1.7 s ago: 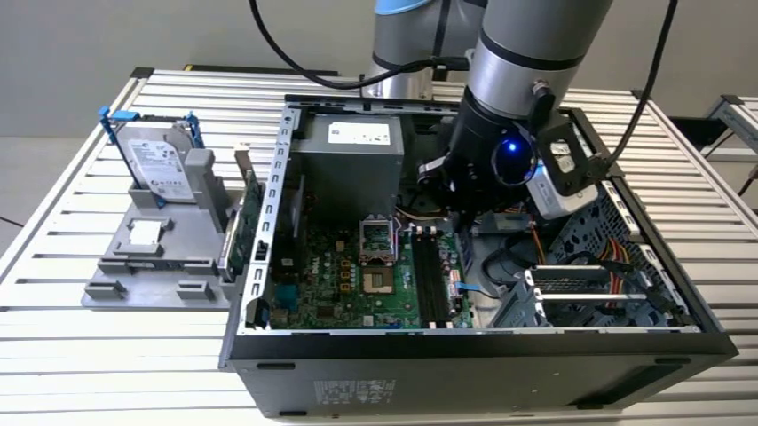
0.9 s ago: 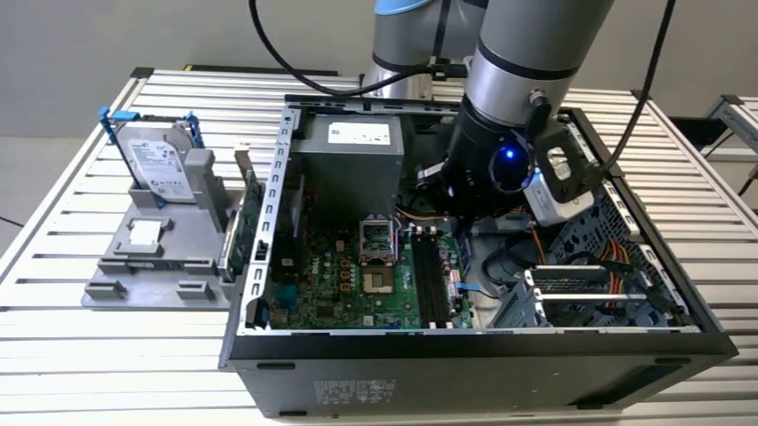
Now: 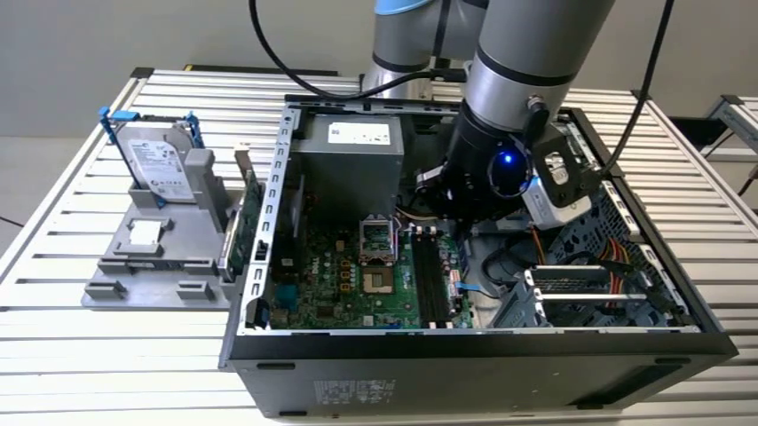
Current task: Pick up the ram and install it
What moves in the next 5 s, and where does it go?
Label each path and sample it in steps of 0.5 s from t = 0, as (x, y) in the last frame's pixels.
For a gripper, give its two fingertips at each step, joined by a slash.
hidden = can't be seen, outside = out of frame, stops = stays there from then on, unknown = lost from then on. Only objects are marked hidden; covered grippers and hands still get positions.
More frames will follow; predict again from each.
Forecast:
RAM stick: (457, 250) (456, 252) (456, 254) (455, 256) (454, 259) (453, 261) (453, 262) (452, 264) stops
gripper: (458, 235)/(458, 235) (457, 236)/(457, 236) (457, 239)/(457, 239) (455, 241)/(455, 241) (455, 244)/(455, 244) (454, 246)/(454, 246) (453, 248)/(453, 248) (452, 251)/(452, 251) (452, 253)/(452, 253) stops

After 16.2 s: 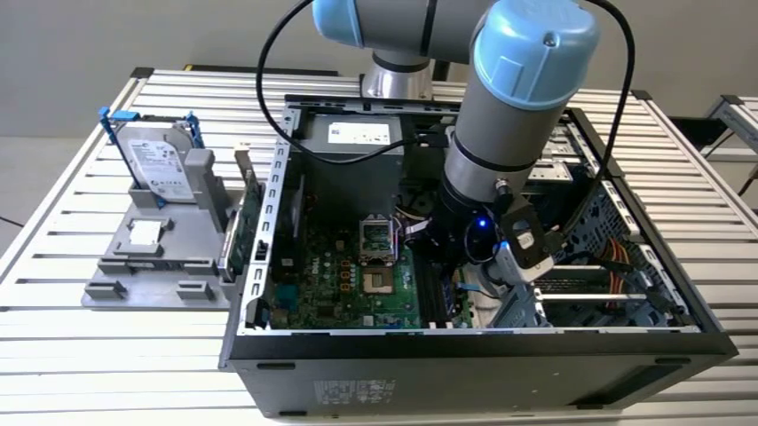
gripper: (444, 274)/(444, 274) (444, 274)/(444, 274) (444, 275)/(444, 275) (444, 276)/(444, 276) (443, 276)/(443, 276) (478, 272)/(413, 271) (481, 265)/(415, 263) (484, 259)/(417, 257) (448, 263)/(448, 263) stops

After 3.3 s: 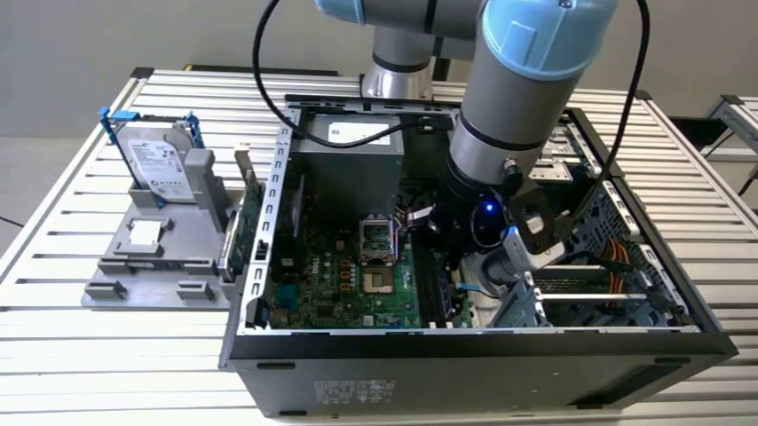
gripper: (483, 260)/(416, 259) (454, 262)/(444, 262) (448, 263)/(448, 263) stops

